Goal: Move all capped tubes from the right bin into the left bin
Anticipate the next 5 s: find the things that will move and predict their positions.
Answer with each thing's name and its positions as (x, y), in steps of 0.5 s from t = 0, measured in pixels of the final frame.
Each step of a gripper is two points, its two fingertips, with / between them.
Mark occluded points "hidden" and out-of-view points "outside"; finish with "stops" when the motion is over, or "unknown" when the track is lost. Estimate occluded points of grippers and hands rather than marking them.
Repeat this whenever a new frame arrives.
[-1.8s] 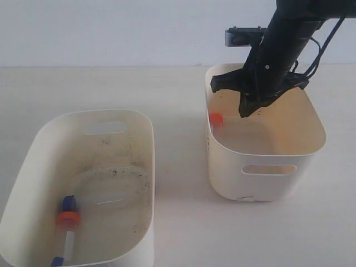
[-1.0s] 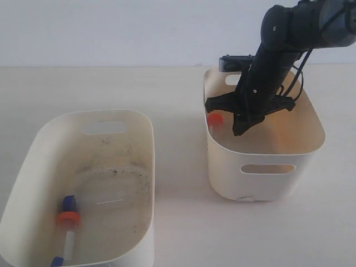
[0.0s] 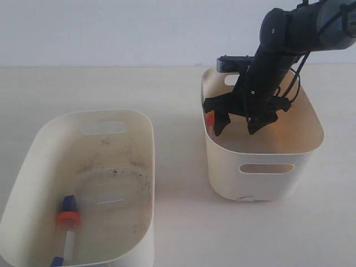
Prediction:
orange-capped clear tube: (213, 129) (212, 130) (212, 130) (215, 131) (216, 131) (216, 131) (216, 131) (215, 131) (215, 131) (220, 133) (230, 136)
robot's right gripper: (216, 131)/(248, 130) (216, 139)/(248, 139) (207, 141)/(239, 144) (241, 145)/(248, 144) (228, 114)/(234, 114) (218, 120)/(242, 122) (221, 118)/(245, 122) (217, 128)/(243, 132) (213, 127)/(247, 131) (214, 129)/(249, 131) (213, 140)/(248, 142)

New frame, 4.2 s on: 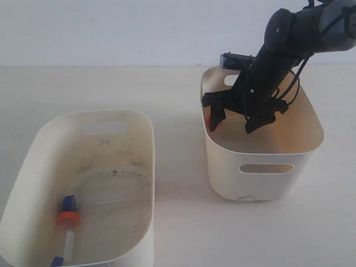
orange-capped clear tube: (215, 131) (224, 134) (234, 137) (247, 132) (275, 91) (189, 83) (109, 112) (82, 171) (98, 221) (113, 221) (118, 221)
blue-capped clear tube: (97, 202) (97, 202) (97, 202) (97, 202) (97, 202) (97, 202) (97, 202) (96, 198) (97, 189) (102, 179) (103, 175)
robot's right gripper: (212, 127)/(246, 129) (214, 136)/(249, 138) (219, 143)/(253, 143) (235, 145)/(250, 144) (254, 100)/(272, 99) (177, 70)/(200, 71) (37, 95)/(75, 92) (49, 160)/(80, 153) (28, 187)/(111, 159) (38, 191)/(115, 155) (60, 191)/(111, 165)

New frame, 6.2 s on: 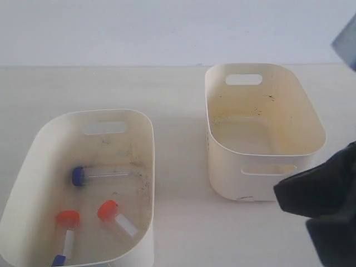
robot's right gripper: (283, 197)/(284, 196) (315, 168)/(315, 167) (340, 171)/(341, 171) outside outside outside outside outside outside stops

